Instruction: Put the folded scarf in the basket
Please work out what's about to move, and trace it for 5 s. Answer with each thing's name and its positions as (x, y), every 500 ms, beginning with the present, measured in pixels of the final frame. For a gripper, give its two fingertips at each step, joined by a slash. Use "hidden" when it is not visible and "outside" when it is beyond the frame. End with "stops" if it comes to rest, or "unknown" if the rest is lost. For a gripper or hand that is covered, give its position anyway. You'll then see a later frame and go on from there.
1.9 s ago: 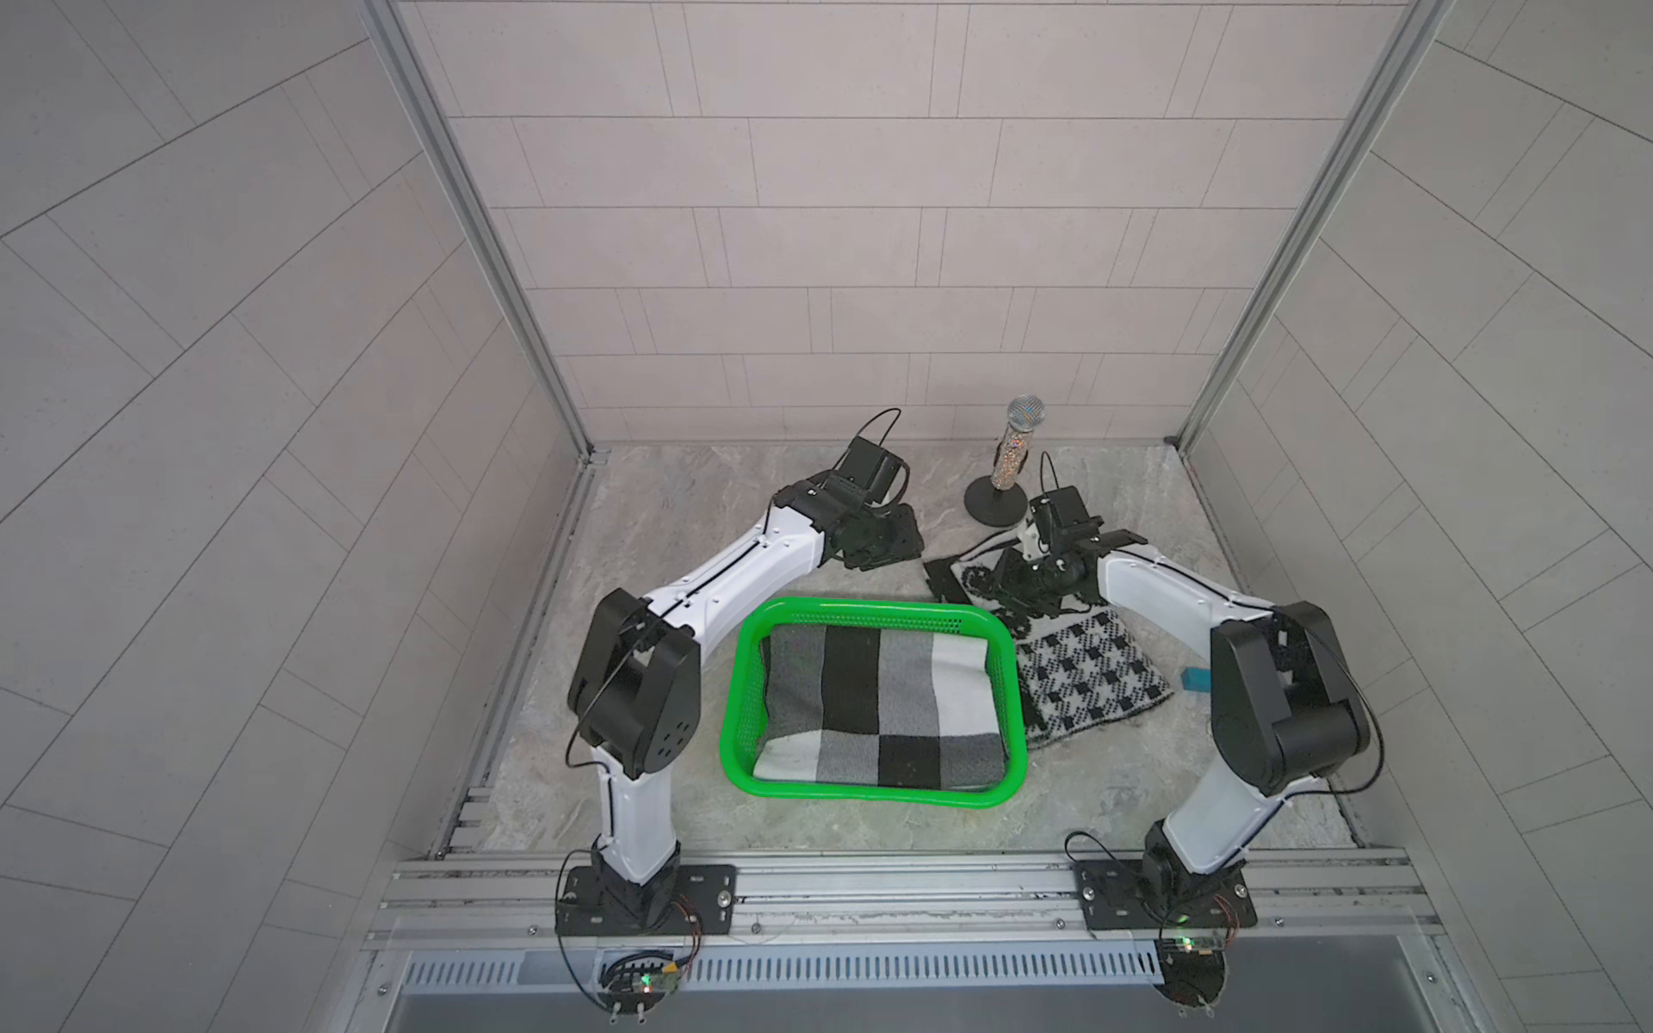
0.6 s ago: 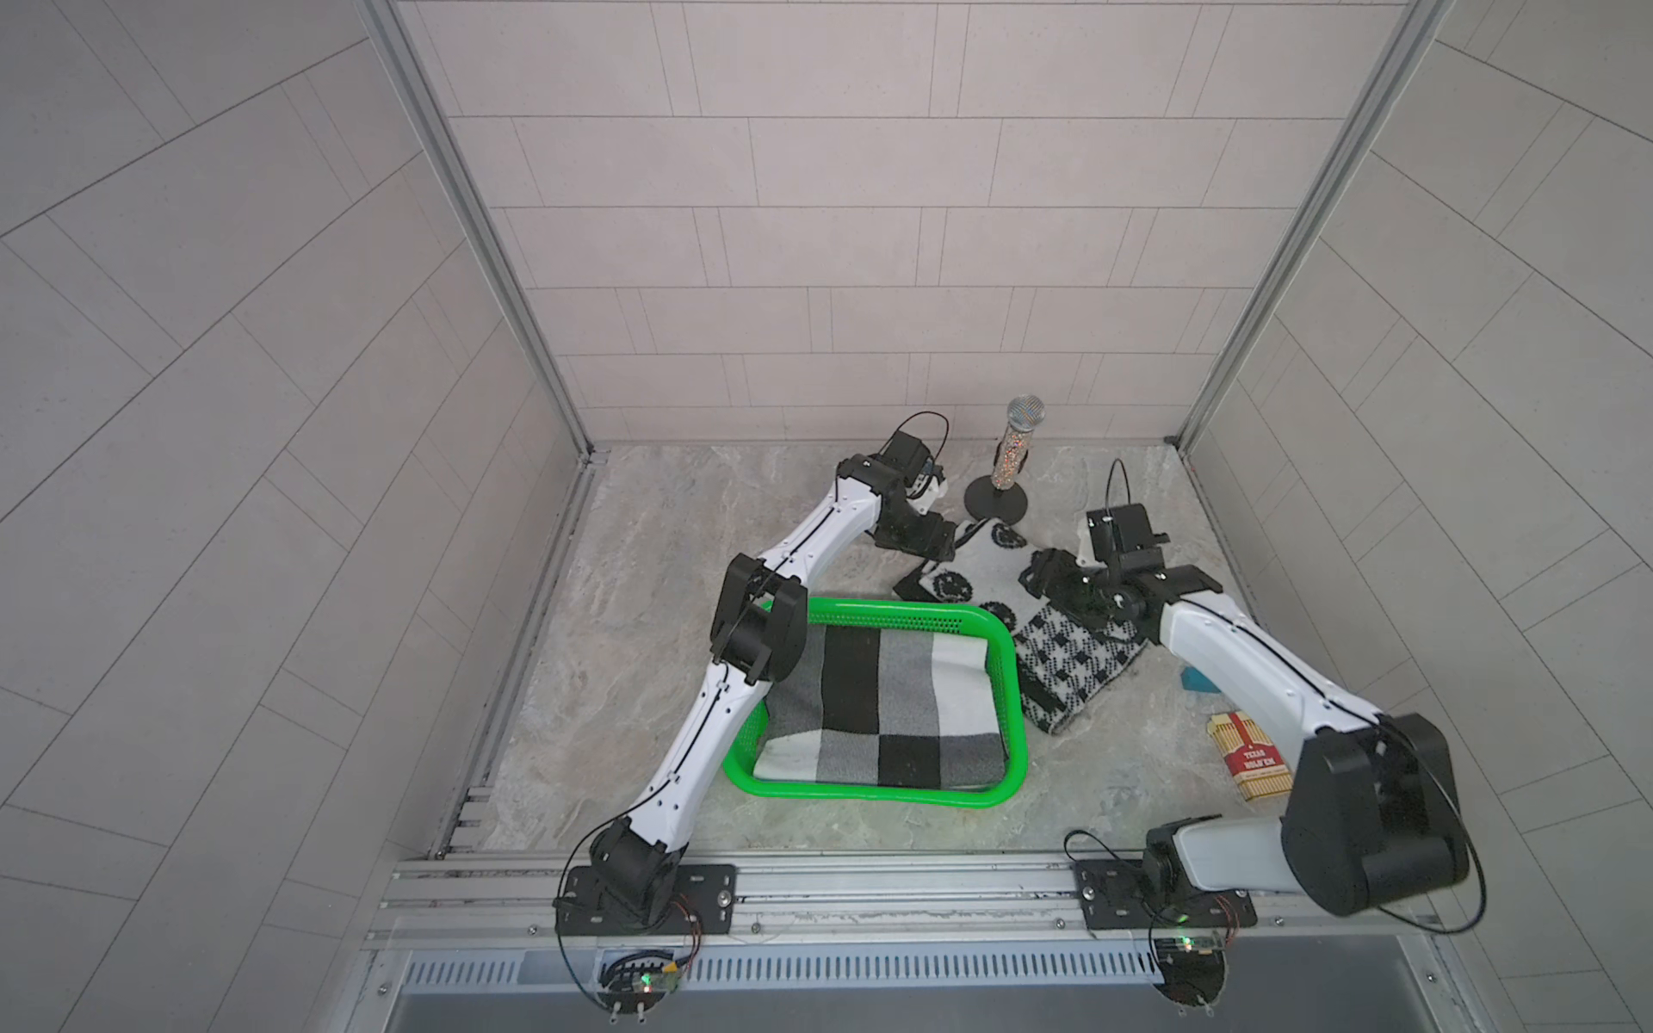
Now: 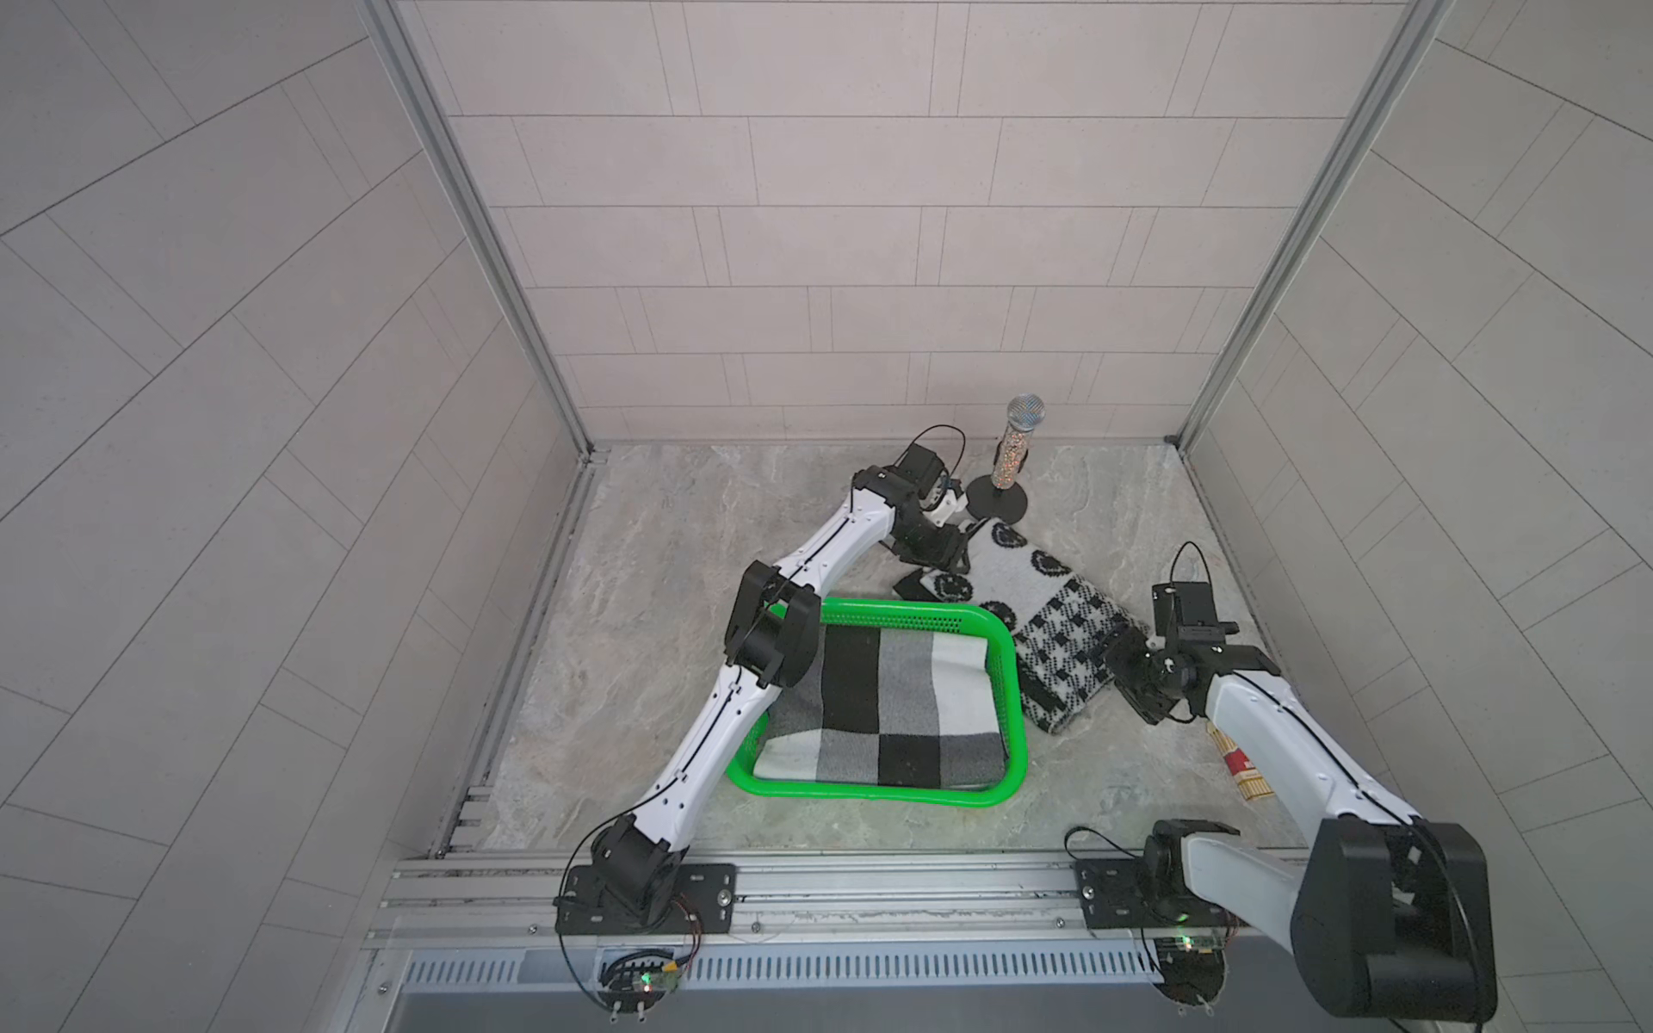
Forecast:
black and white smiley houndstooth scarf: (1023, 620) (1023, 620) (1023, 620) (1028, 617) (1051, 609) (1070, 590) (1086, 591) (1041, 614) (928, 641) (882, 669) (876, 688)
left gripper: (956, 573)/(971, 553) (951, 573)/(966, 555) (958, 573)/(971, 558) (963, 571)/(976, 555) (979, 568)/(991, 552) (996, 544)/(1006, 531) (1013, 542)/(1023, 527) (942, 578)/(952, 563) (822, 620)/(830, 606) (782, 655)/(788, 642) (780, 687)/(785, 674)
right gripper: (1111, 674)/(1105, 643) (1096, 681)/(1091, 653) (1085, 675)/(1083, 656) (1092, 667)/(1089, 649) (1113, 635)/(1110, 620) (1130, 616)/(1127, 600) (1147, 613)/(1145, 597) (1116, 627)/(1115, 612) (1020, 650)/(1020, 636) (974, 671)/(974, 658) (966, 686)/(966, 673)

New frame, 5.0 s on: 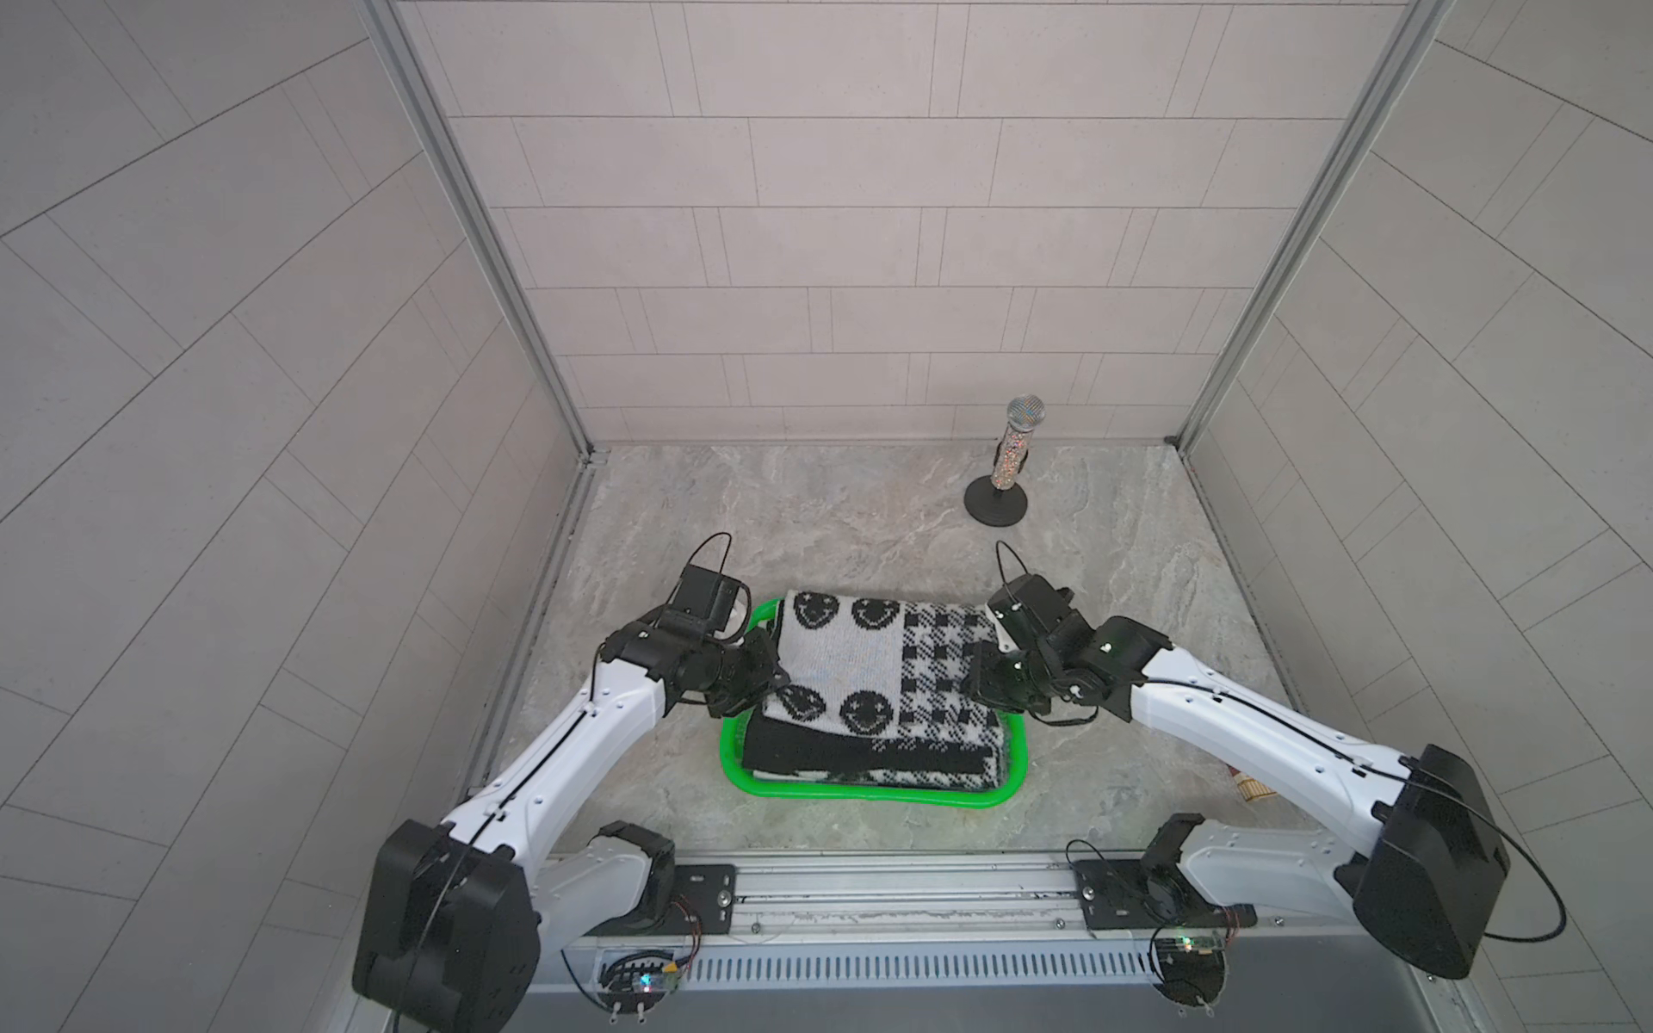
black and white smiley houndstooth scarf: (876, 690) (876, 692) (878, 692) (884, 690) (911, 679) stops
green plastic basket: (876, 700) (876, 700) (876, 700) (880, 698) (908, 689) stops
left gripper: (780, 690)/(785, 677) (772, 695)/(777, 682) (764, 688)/(769, 673) (756, 685)/(759, 667) (777, 684)/(777, 664) (768, 618)/(747, 585) (721, 608)/(697, 570) (701, 595)/(640, 593) (701, 582)/(611, 606) stops
right gripper: (966, 687)/(966, 674) (963, 692)/(963, 677) (966, 690)/(966, 674) (972, 685)/(972, 666) (984, 672)/(986, 647) (1042, 630)/(1051, 583) (1079, 620)/(1092, 572) (1079, 608)/(1142, 595) (1078, 603)/(1176, 617) (1082, 597)/(1178, 614) (1082, 582)/(1178, 599)

